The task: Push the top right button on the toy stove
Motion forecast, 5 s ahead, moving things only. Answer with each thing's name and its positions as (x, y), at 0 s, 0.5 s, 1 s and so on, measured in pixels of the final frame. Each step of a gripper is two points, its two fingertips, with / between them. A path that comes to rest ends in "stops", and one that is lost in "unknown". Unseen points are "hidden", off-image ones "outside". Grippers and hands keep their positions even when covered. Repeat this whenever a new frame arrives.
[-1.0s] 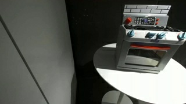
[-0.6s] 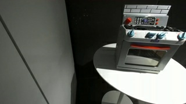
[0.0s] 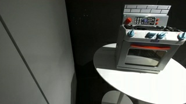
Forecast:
black robot gripper: outside outside outside outside outside (169, 7)/(171, 15) (165, 10)/(172, 15) (161, 12)/(174, 15) (159, 16)/(175, 17) (158, 18)/(173, 19) (156, 19)/(171, 20)

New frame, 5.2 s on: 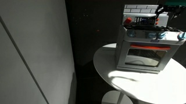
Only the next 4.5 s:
black robot gripper: (155, 19)/(170, 20) (157, 20)/(172, 20) (156, 21)/(173, 20) (156, 21)/(172, 20) (156, 20)/(173, 20) (157, 20)/(173, 21) (165, 11)/(175, 16) (173, 1)/(177, 11) outside outside

